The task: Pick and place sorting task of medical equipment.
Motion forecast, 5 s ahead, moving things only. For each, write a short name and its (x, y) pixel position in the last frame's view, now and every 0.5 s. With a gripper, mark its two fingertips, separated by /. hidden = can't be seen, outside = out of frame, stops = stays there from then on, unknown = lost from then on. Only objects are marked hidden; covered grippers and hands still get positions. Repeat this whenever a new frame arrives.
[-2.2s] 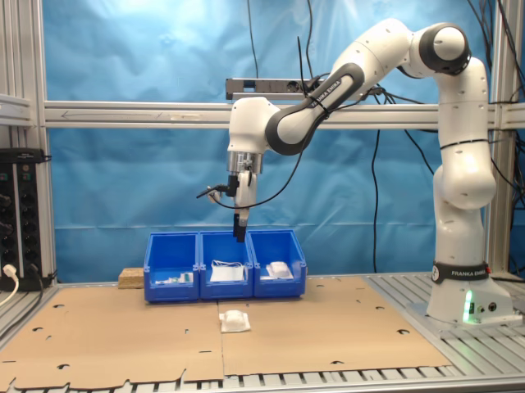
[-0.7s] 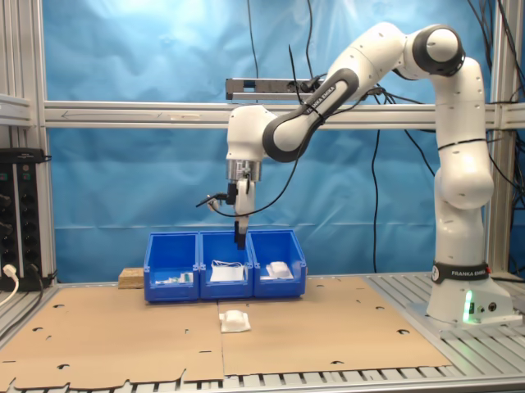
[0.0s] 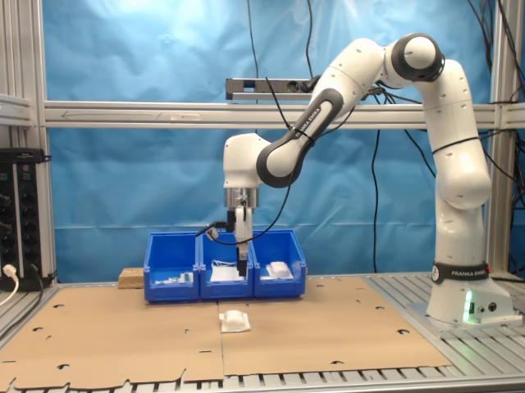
robot gripper: (243, 276)/(240, 269) (240, 290)/(238, 282) (241, 309)/(239, 300) (235, 317)/(234, 307) (227, 317)/(226, 307) (228, 319)/(228, 310) (229, 321)/(229, 312) (233, 324)/(232, 315) stops

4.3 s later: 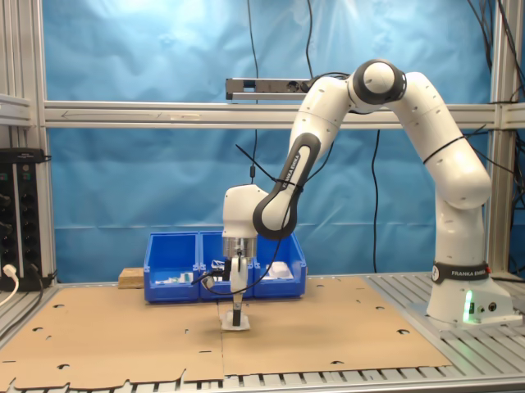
white wrapped bandage roll: (235, 321) (235, 321) (235, 321) (235, 321) (234, 317) (231, 297) (234, 259) (248, 238) (261, 232) (269, 232) (274, 238)
robot gripper: (236, 326)/(235, 316) (236, 325)/(235, 317) (236, 324)/(235, 318) (236, 323)/(235, 318) (235, 320)/(235, 316) (232, 300)/(232, 296) (236, 261)/(236, 258) (249, 240)/(249, 237) (261, 234)/(262, 231) (269, 234)/(272, 232) (274, 240)/(277, 237)

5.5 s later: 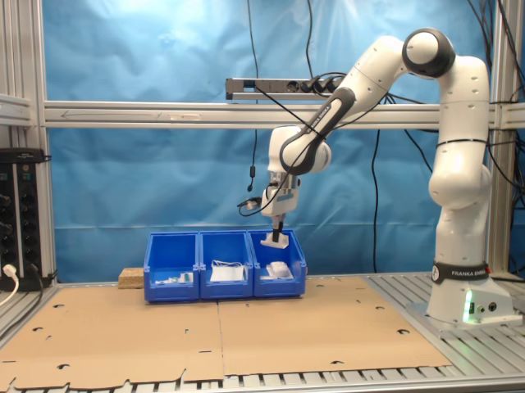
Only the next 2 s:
white wrapped bandage roll: (275, 240) (276, 242) (278, 261) (279, 269) (279, 269)
robot gripper: (275, 242)/(278, 239) (275, 243)/(279, 240) (271, 243)/(279, 238) (259, 238)/(268, 233) (241, 230)/(249, 226)

